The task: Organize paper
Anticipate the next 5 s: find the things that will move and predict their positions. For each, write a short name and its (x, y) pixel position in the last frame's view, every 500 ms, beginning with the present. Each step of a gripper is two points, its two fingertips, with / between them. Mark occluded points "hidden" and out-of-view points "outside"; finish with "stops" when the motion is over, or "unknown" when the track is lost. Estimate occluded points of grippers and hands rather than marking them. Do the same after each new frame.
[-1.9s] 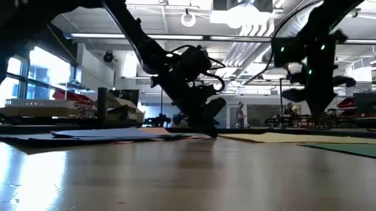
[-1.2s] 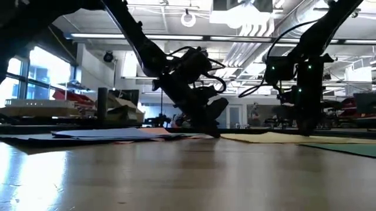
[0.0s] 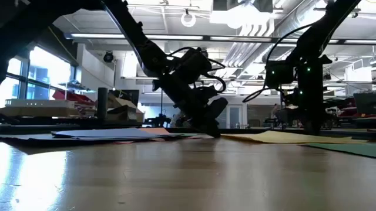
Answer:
yellow paper sheet: (288, 138) (286, 137) (283, 138) (283, 138) (283, 138) (283, 138) (284, 138) (284, 138) (284, 138) (291, 138) (303, 138)
left gripper: (217, 137)/(219, 135) (218, 137)/(220, 135) (208, 137)/(210, 135) (216, 139)/(218, 137) (219, 139)/(221, 137) (214, 139)/(217, 138) (221, 141)/(223, 139) (221, 138)/(224, 136) (204, 126)/(206, 124) (190, 125)/(192, 123) (173, 105)/(176, 103)
right gripper: (312, 135)/(316, 135) (304, 134)/(308, 134) (323, 131)/(326, 131) (330, 136)/(334, 136) (330, 137)/(333, 137) (336, 138)/(339, 138) (337, 138)/(341, 138) (325, 129)/(329, 129) (268, 127)/(271, 128) (288, 138)/(291, 139) (294, 133)/(297, 134)

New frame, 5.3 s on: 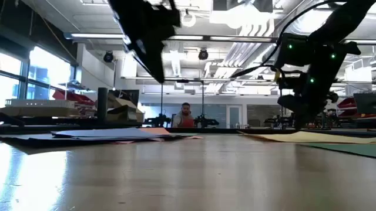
blue paper sheet: (110, 132) (110, 132) (112, 132) (120, 125) (124, 125) (127, 125) (130, 124) (132, 123) (133, 124) (134, 129) (135, 134)
blue paper sheet: (113, 135) (113, 135) (115, 135) (122, 135) (127, 135) (131, 135) stops
black paper sheet: (79, 139) (79, 139) (82, 139) (99, 139) (105, 138) stops
pink paper sheet: (147, 132) (147, 132) (149, 132) (157, 135) (162, 135) stops
left gripper: (161, 83)/(163, 81) (82, 114)/(85, 112) (60, 140)/(64, 139) (76, 137)/(80, 136) (83, 138)/(87, 136) (87, 138)/(90, 137) (88, 138)/(91, 137) stops
right gripper: (295, 128)/(298, 129) (235, 105)/(238, 107) (164, 116)/(173, 124) (162, 131)/(170, 137) (166, 135)/(171, 138) (168, 124)/(173, 128) (168, 112)/(173, 120) (167, 108)/(172, 118) (169, 109)/(174, 119) (174, 115)/(181, 125) (180, 120)/(188, 130)

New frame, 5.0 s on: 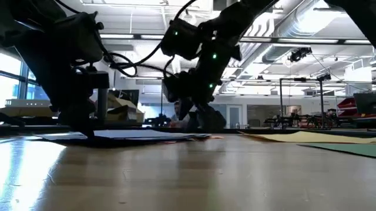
blue paper sheet: (135, 134) (136, 134) (136, 134) (134, 123) (136, 120) (137, 134) (140, 134) (142, 134) (152, 135) (166, 137) (170, 129)
blue paper sheet: (133, 135) (133, 135) (133, 135) (133, 135) (133, 135) (133, 135) (134, 135) (136, 135) (145, 136) (158, 138) (157, 138)
black paper sheet: (108, 138) (108, 138) (108, 138) (102, 139) (102, 139) (102, 139) (102, 139) (102, 139) (108, 140) (117, 141) (116, 141)
pink paper sheet: (163, 135) (163, 135) (163, 135) (163, 135) (163, 135) (163, 135) (163, 135) (163, 135) (172, 136) (185, 137) (185, 137)
left gripper: (90, 139)/(93, 138) (90, 139)/(93, 138) (91, 139)/(94, 138) (95, 139)/(98, 138) (96, 139)/(99, 138) (96, 139)/(99, 138) (107, 135)/(110, 133) (108, 135)/(111, 133) (109, 138)/(112, 136) (120, 138)/(123, 136) (118, 138)/(121, 136)
right gripper: (180, 120)/(188, 130) (182, 125)/(189, 138) (183, 128)/(192, 138) (170, 126)/(174, 138) (166, 121)/(169, 123) (170, 121)/(173, 123) (160, 118)/(163, 126) (146, 121)/(148, 134) (132, 128)/(131, 141) (126, 129)/(125, 141) (129, 126)/(122, 141)

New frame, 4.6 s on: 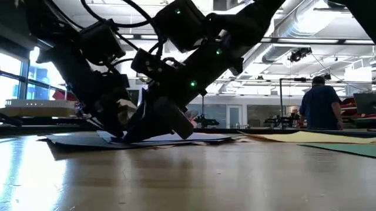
blue paper sheet: (167, 137) (170, 127) (172, 127) (171, 127) (170, 119) (190, 96) (215, 75) (206, 71) (197, 67) (82, 79) (32, 97)
blue paper sheet: (159, 138) (156, 138) (156, 138) (156, 138) (154, 138) (150, 137) (148, 136) hidden hidden hidden (133, 134)
black paper sheet: (117, 141) (116, 141) (116, 141) (116, 141) (114, 140) (110, 140) (108, 140) (105, 139) (102, 138) hidden (101, 137)
pink paper sheet: (185, 137) (185, 137) (185, 137) (185, 137) (184, 137) (181, 136) (179, 136) hidden hidden hidden (162, 135)
left gripper: (120, 138)/(123, 136) (117, 138)/(120, 136) (117, 138)/(120, 136) (117, 138)/(120, 136) (117, 124)/(120, 123) (124, 108)/(128, 106) (136, 113)/(139, 110) outside outside outside outside
right gripper: (124, 130)/(123, 142) (130, 125)/(122, 141) (144, 117)/(141, 139) (157, 117)/(159, 136) (174, 116)/(176, 122) (203, 92)/(205, 96) (229, 63)/(231, 67) (215, 44)/(217, 49) (201, 25)/(203, 30) (8, 6)/(13, 11) (0, 44)/(3, 48)

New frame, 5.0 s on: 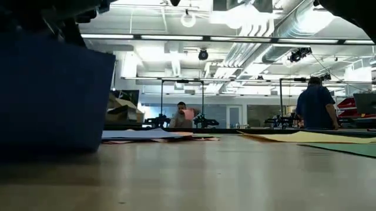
blue paper sheet: (32, 97) (26, 91) (21, 157) (17, 155) (9, 150) (28, 149) (19, 146) stops
right gripper: (0, 44)/(3, 48) outside (72, 114)/(97, 122) (94, 157)/(102, 159) outside (90, 138)/(96, 141) (164, 76)/(170, 79) (184, 66)/(190, 69) (181, 53)/(188, 56) (134, 41)/(141, 44) (170, 114)/(173, 116)

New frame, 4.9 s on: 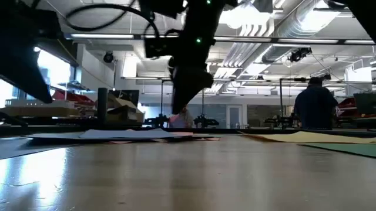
blue paper sheet: (133, 134) (137, 135) (141, 135) (134, 137) (132, 135) (127, 126) (106, 112) (86, 99) (60, 95) (51, 97) (64, 144)
black paper sheet: (101, 137) (109, 137) (116, 138) (118, 138) (120, 139) (122, 139) (125, 139) (128, 139) stops
left gripper: (48, 103)/(52, 101) (80, 120)/(83, 118) (111, 138)/(115, 136) (112, 138)/(116, 137) (114, 139)/(117, 137) (115, 139)/(118, 137) outside outside outside outside outside
right gripper: (173, 113)/(177, 114) (156, 117)/(158, 121) (138, 121)/(140, 127) (129, 124)/(129, 137) (127, 125)/(125, 143) (118, 112)/(115, 130) (82, 86)/(81, 99) (45, 60)/(47, 68) (10, 41)/(14, 47) outside (100, 73)/(115, 96)

